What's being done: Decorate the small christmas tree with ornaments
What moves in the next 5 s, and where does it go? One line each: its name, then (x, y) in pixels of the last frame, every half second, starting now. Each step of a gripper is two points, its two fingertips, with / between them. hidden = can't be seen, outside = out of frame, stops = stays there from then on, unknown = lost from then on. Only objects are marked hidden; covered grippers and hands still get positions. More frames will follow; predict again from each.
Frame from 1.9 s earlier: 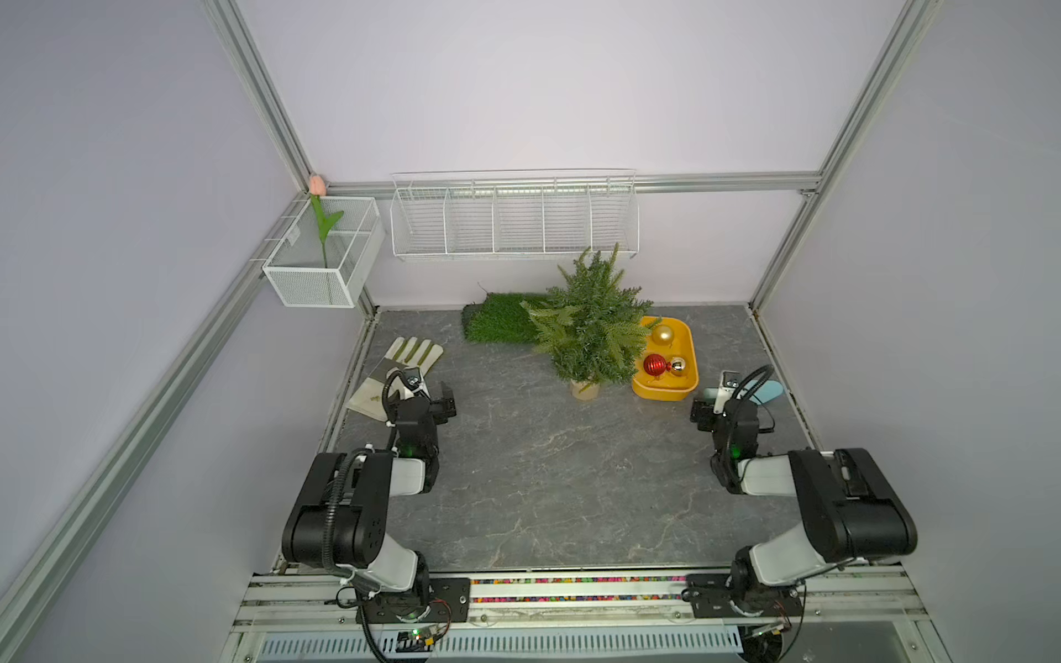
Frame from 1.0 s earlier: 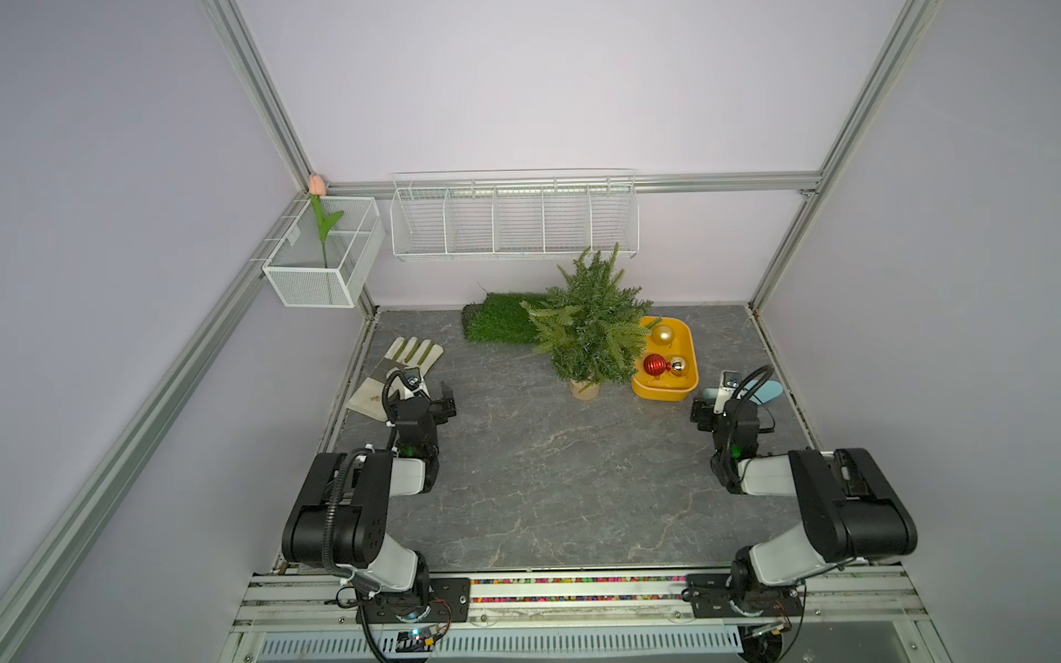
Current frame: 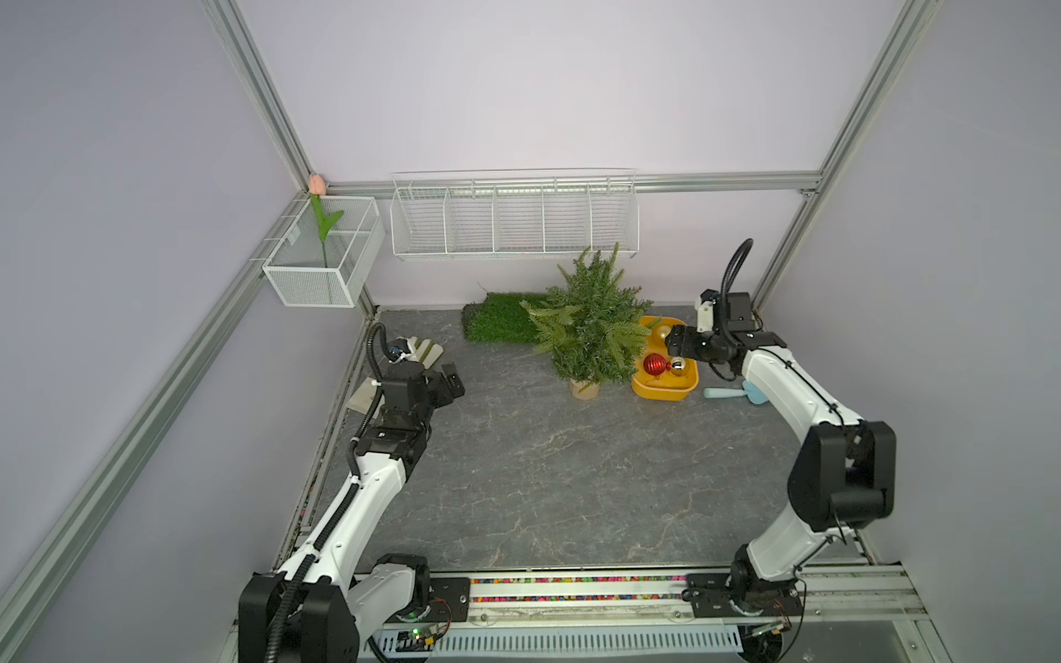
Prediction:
yellow plastic tray: (665, 358) (665, 359) (663, 368) (653, 399) (633, 444) (613, 476) stops
gold ball ornament: (663, 335) hidden hidden hidden hidden hidden hidden (630, 452) (637, 456) (642, 460) (643, 462)
red ribbed ball ornament: (655, 365) hidden hidden (643, 400) (627, 449) hidden hidden (592, 484) stops
silver ball ornament: (676, 365) hidden hidden hidden hidden hidden (614, 499) (615, 494) (619, 495) stops
robot's left gripper: (410, 381)/(451, 367) (417, 399)/(459, 386) (420, 404)/(461, 391) (421, 407)/(462, 394) (426, 412)/(467, 399) (427, 423)/(469, 410) (443, 429)/(481, 418) (533, 498)/(569, 498) (544, 493)/(576, 489) (531, 447)/(560, 444) (523, 444)/(553, 444)
robot's right gripper: (666, 340)/(697, 346) (651, 354)/(677, 357) (650, 386)/(674, 389) (633, 429)/(657, 431) (620, 485)/(645, 486) (575, 505)/(599, 503) (576, 476)/(602, 467) (641, 446)/(668, 445) (646, 471)/(664, 471) (637, 498)/(660, 498) (650, 447)/(675, 442)

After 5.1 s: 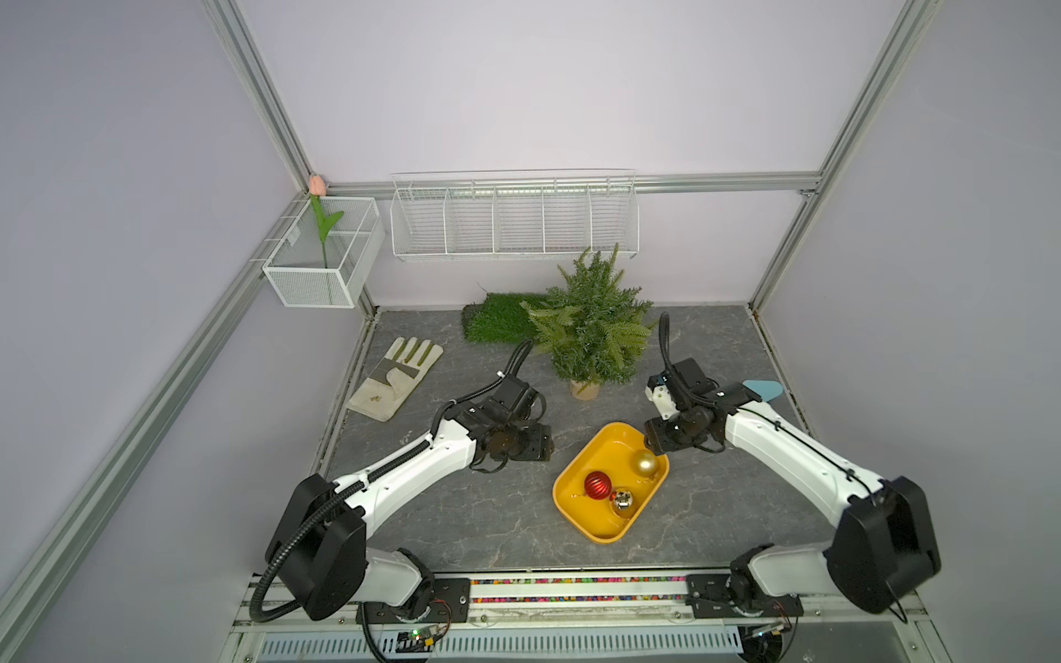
yellow plastic tray: (610, 482) (608, 484) (599, 462) (597, 474) stops
gold ball ornament: (643, 462) (642, 466) (630, 474) (618, 489) (629, 492) (627, 492) (632, 477) (647, 437) (679, 374) (701, 320) (701, 294)
red ribbed ball ornament: (597, 484) (595, 486) (567, 451) (567, 464) stops
silver ball ornament: (622, 499) (620, 501) (584, 482) (570, 497) stops
robot's left gripper: (521, 449)/(551, 448) (515, 450)/(547, 450) (506, 448)/(539, 448) (501, 448)/(534, 447) (490, 439)/(524, 437) (490, 437)/(524, 435) (488, 434)/(523, 432) (508, 387)/(541, 397) (570, 345)/(599, 379) (615, 283)/(638, 322) (652, 279)/(665, 311)
robot's right gripper: (646, 444)/(668, 438) (637, 444)/(646, 441) (647, 455)/(651, 455) (648, 471)/(667, 471) (617, 483)/(648, 477) (610, 498)/(640, 490) (614, 485)/(637, 478) (634, 447)/(655, 434) (662, 381)/(684, 365) (690, 314)/(711, 303) (688, 291)/(703, 281)

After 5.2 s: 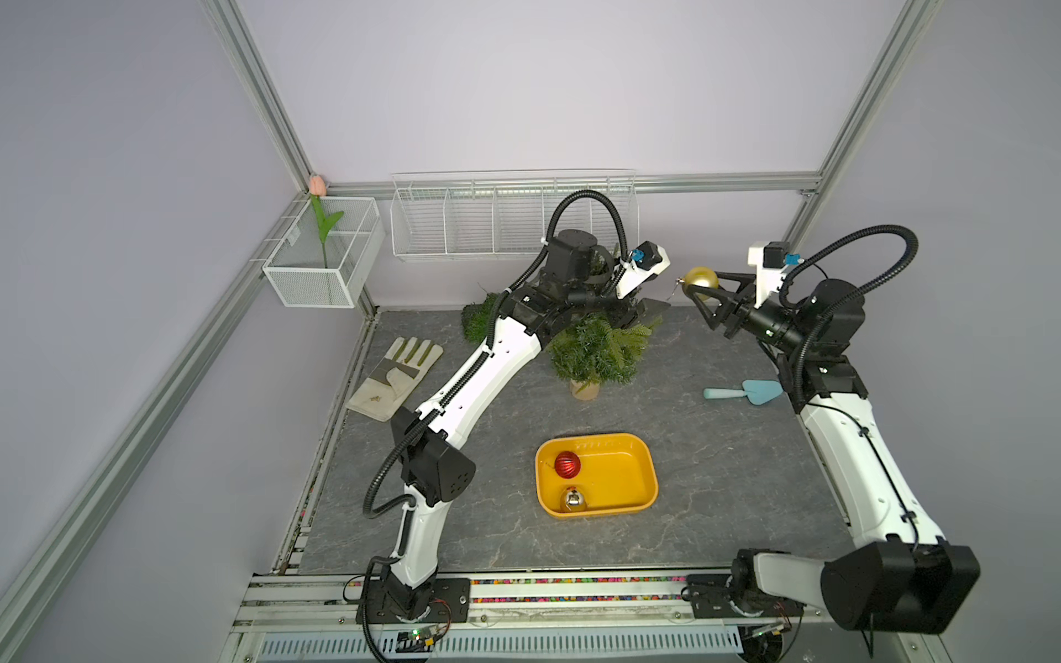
gold ball ornament: (701, 283) (697, 279) (696, 277) (696, 279) (696, 285) (697, 298) (696, 310) (691, 314) (688, 318) stops
robot's left gripper: (659, 278)/(670, 307) (666, 285)/(673, 303) (667, 292)/(673, 304) (668, 291)/(674, 307) (671, 298)/(672, 300) (666, 301)/(666, 302) (658, 302)/(659, 303) (657, 313)/(657, 314) (657, 314)/(657, 316) (652, 319)/(652, 320) (652, 322)/(652, 324)
robot's right gripper: (689, 287)/(704, 276) (687, 283)/(699, 271) (688, 281)/(699, 270) (687, 283)/(699, 272) (686, 285)/(698, 275) (688, 299)/(704, 292) (685, 312)/(701, 307) (680, 316)/(696, 311) (677, 320)/(692, 316) stops

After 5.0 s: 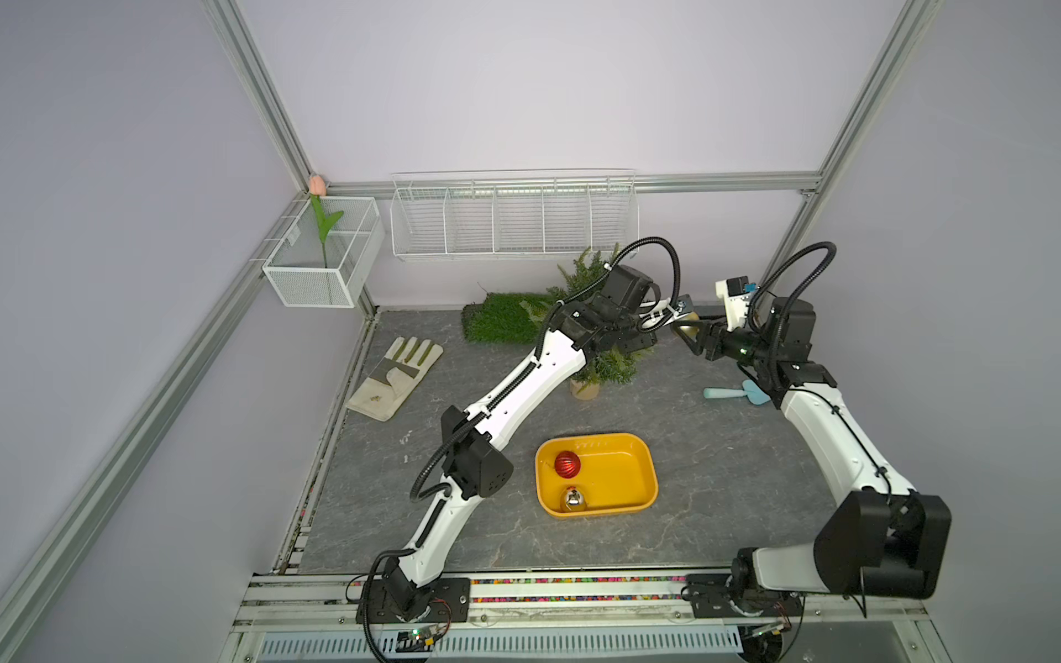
gold ball ornament: (686, 323) (685, 325) (683, 326) (682, 328) (684, 324) (685, 321) (681, 324) (677, 329) (675, 335) (665, 345) (656, 350)
robot's left gripper: (652, 322)/(652, 324) (650, 322)/(651, 323) (650, 322)/(650, 323) (648, 325)/(649, 326) (650, 320)/(650, 321) (649, 319)/(650, 321) (647, 321)/(648, 323) (646, 323)/(646, 325) (647, 315)/(654, 333) (649, 273)/(673, 318) (607, 267)/(645, 308)
robot's right gripper: (675, 324)/(689, 320) (673, 327)/(687, 323) (672, 327)/(686, 323) (669, 330)/(682, 326) (671, 326)/(686, 322) (673, 317)/(687, 314) (668, 319)/(682, 316) (666, 332)/(680, 329) (666, 333)/(681, 331) (667, 335)/(687, 332) (658, 359)/(680, 353)

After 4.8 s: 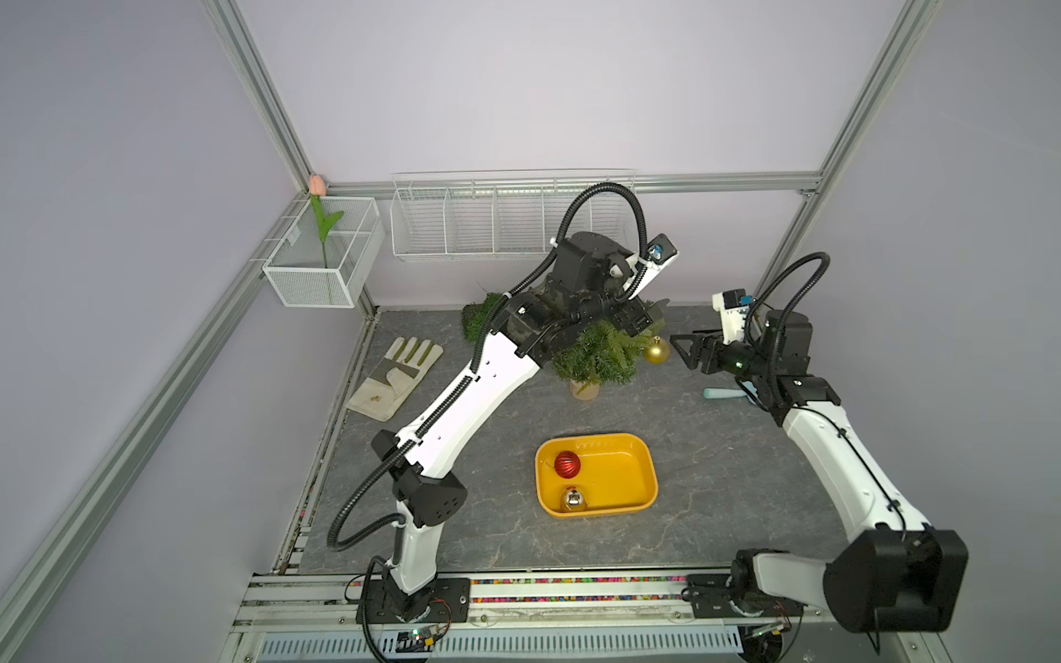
red ribbed ball ornament: (567, 464) (567, 464) (567, 464) (567, 464) (567, 459) (607, 434) (653, 398) (645, 401) (643, 421) stops
robot's left gripper: (636, 258)/(668, 302) (555, 294)/(601, 324) (499, 391)/(544, 404) (480, 404)/(525, 414) (482, 404)/(527, 415) (502, 376)/(546, 395) (539, 354)/(575, 386) (584, 375)/(602, 413) (611, 398)/(615, 425) (617, 413)/(618, 437) (619, 420)/(619, 438)
robot's right gripper: (670, 338)/(691, 334) (635, 406)/(657, 398) (574, 471)/(600, 463) (554, 463)/(578, 459) (556, 458)/(575, 455) (597, 437)/(616, 427) (644, 404)/(663, 389) (642, 412)/(650, 392) (643, 437)/(644, 409) stops

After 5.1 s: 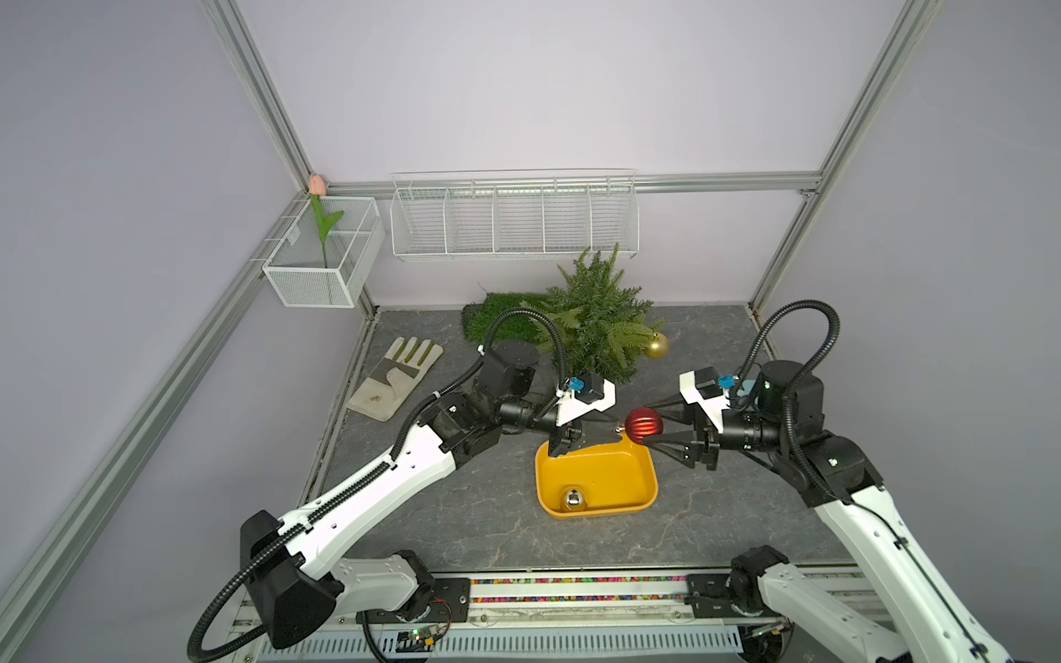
red ribbed ball ornament: (643, 424) (643, 426) (643, 426) (637, 417) (631, 408) (626, 399) (625, 389) stops
robot's left gripper: (619, 420)/(619, 438) (621, 415)/(621, 434) (621, 423)/(621, 429) (614, 413)/(614, 414) (598, 389)/(599, 391) (598, 386)/(599, 388) (598, 382)/(598, 384) (595, 382)/(595, 384) (593, 379)/(594, 380) stops
robot's right gripper: (642, 439)/(644, 412) (642, 440)/(644, 412) (642, 439)/(644, 412) (634, 428)/(640, 406) (626, 416)/(635, 397) (621, 409)/(630, 392) (620, 398)/(631, 381) stops

